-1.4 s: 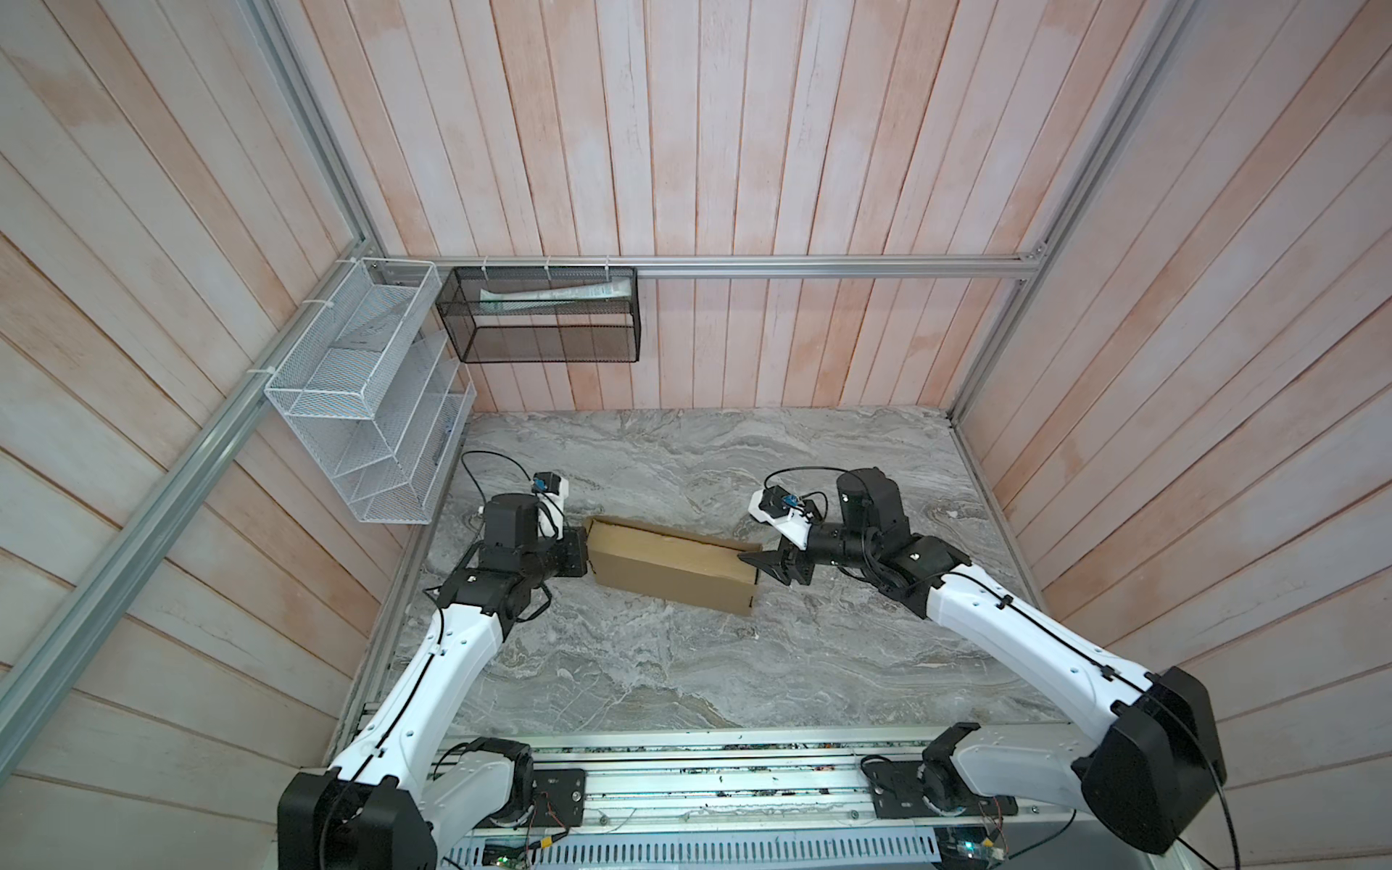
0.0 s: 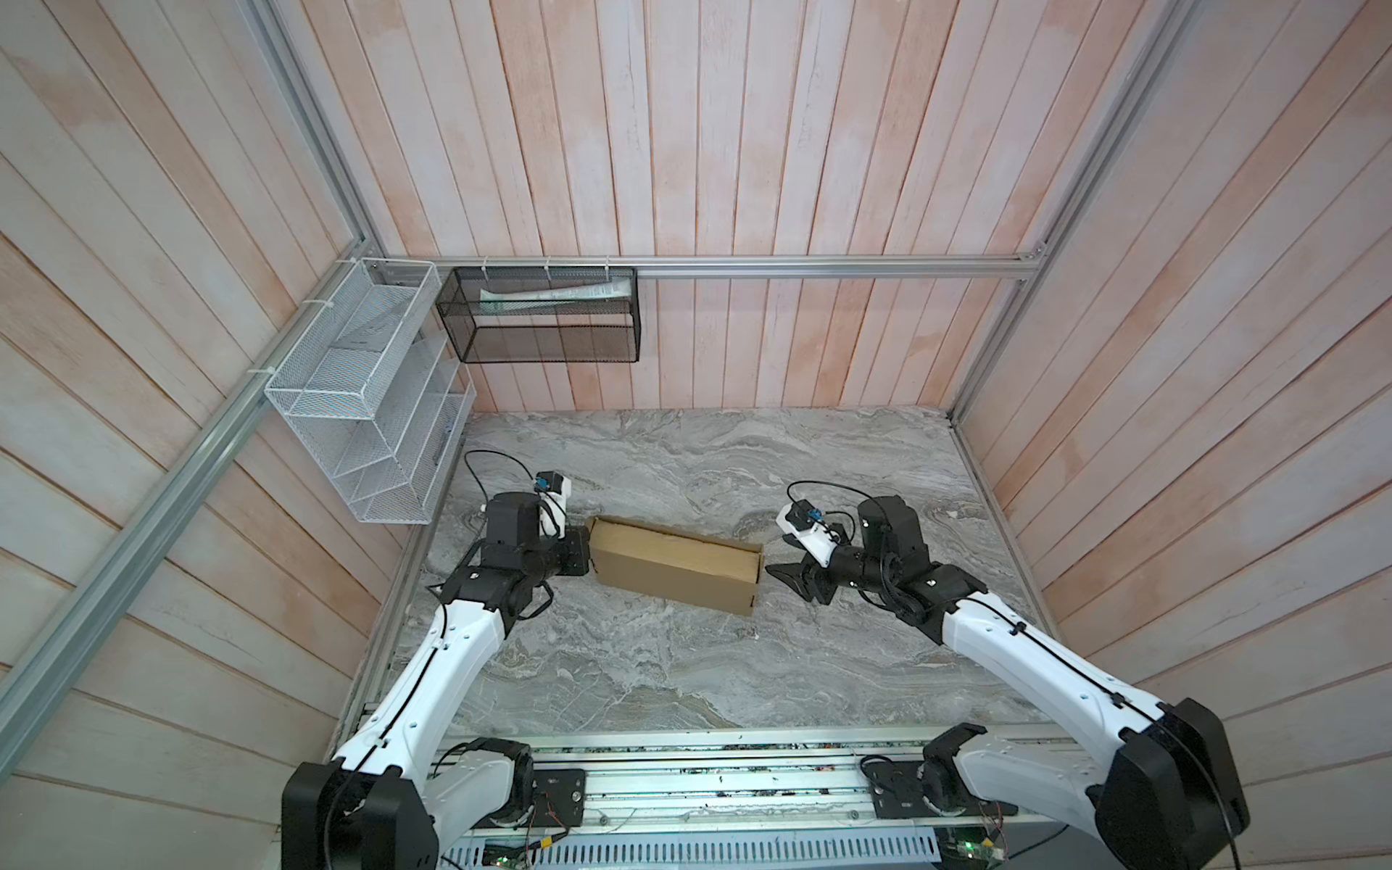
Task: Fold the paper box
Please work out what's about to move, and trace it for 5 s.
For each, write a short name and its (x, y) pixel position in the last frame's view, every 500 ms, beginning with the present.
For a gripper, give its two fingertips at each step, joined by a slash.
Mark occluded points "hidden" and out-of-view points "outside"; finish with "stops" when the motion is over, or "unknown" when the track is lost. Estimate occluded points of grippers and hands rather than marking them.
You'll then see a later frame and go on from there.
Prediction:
robot's right gripper: (768, 568)/(784, 540) (760, 563)/(774, 536) (757, 562)/(772, 534) (764, 561)/(779, 532) (753, 561)/(769, 526) (728, 562)/(740, 523) (712, 576)/(721, 537) (705, 569)/(714, 533) stops

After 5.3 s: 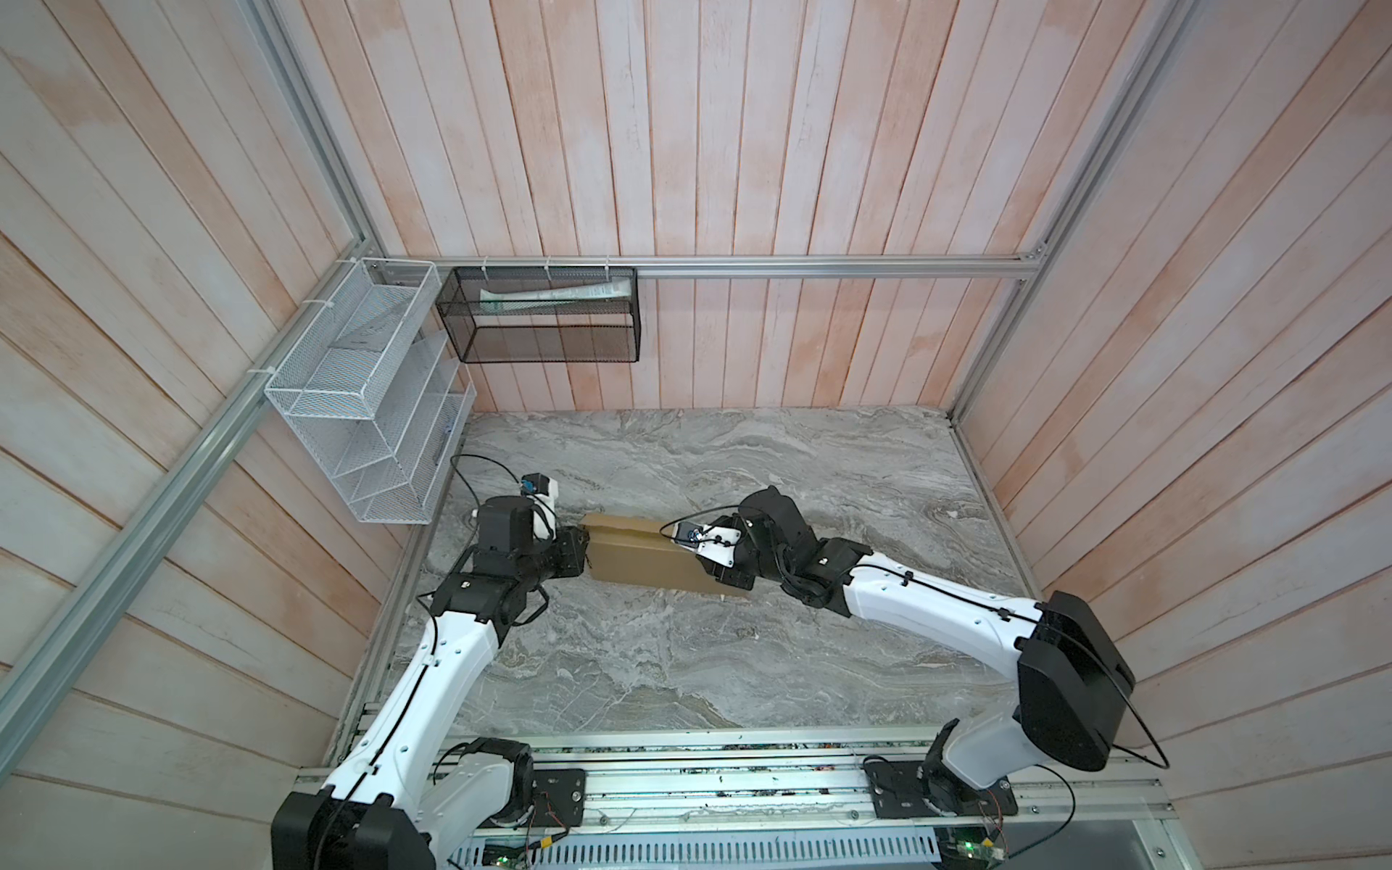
robot's right gripper: (698, 556)/(705, 530) (698, 555)/(705, 530) (698, 555)/(705, 530) (699, 554)/(706, 530) (699, 553)/(706, 530) (699, 554)/(705, 531) (699, 553)/(706, 529) (699, 545)/(712, 513) (723, 514)/(746, 491) (738, 508)/(760, 499) (750, 517)/(769, 516)

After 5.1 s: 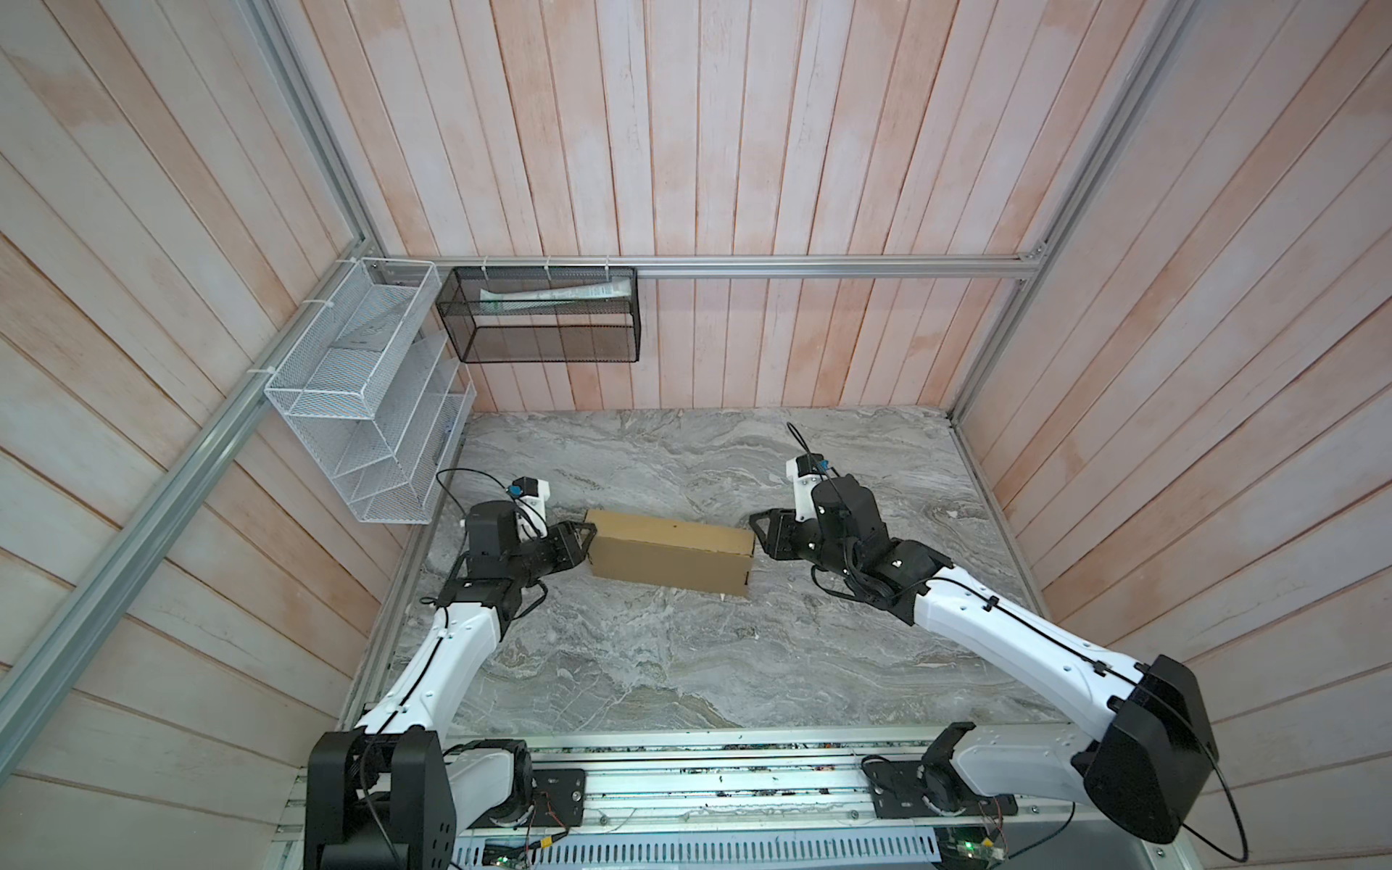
robot's left gripper: (578, 535)/(595, 530) (578, 535)/(595, 530) (578, 535)/(595, 530) (579, 541)/(595, 536) (575, 544)/(594, 537) (574, 537)/(593, 531) (576, 541)/(592, 536) (578, 547)/(590, 543) (578, 556)/(589, 553) (578, 565)/(589, 561) (580, 570)/(591, 566)
robot's right gripper: (751, 519)/(769, 519) (750, 535)/(763, 538) (747, 537)/(754, 538) (751, 525)/(756, 526) (747, 521)/(756, 522) (747, 522)/(757, 523) (746, 524)/(756, 525) (749, 528)/(759, 529) (749, 538)/(759, 537) (749, 550)/(758, 549) (749, 556)/(759, 555)

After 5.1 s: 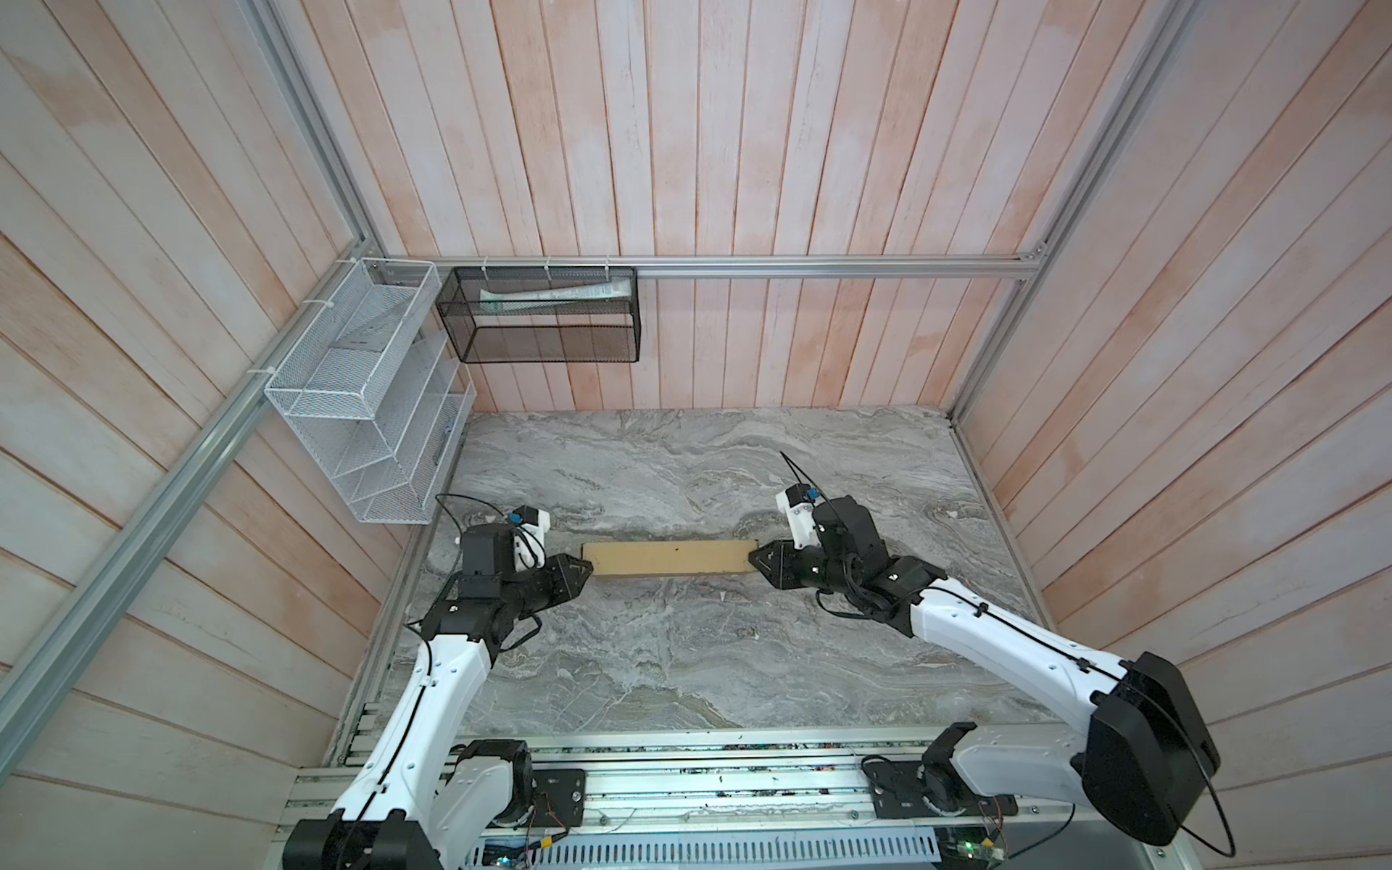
robot's left gripper: (581, 572)/(592, 568) (584, 578)/(596, 573) (583, 580)/(595, 575) (579, 582)/(596, 574) (567, 573)/(596, 560) (537, 546)/(583, 526) (504, 529)/(554, 512) (473, 552)/(524, 531) (476, 541)/(526, 524) (509, 526)/(558, 523) (522, 518)/(571, 523)
robot's right gripper: (750, 557)/(759, 556) (752, 559)/(761, 558) (752, 559)/(761, 559) (752, 559)/(761, 559) (759, 551)/(773, 549) (804, 544)/(852, 545) (849, 542)/(903, 551) (887, 543)/(942, 564) (884, 545)/(940, 565) (904, 536)/(960, 558) (900, 527)/(956, 546)

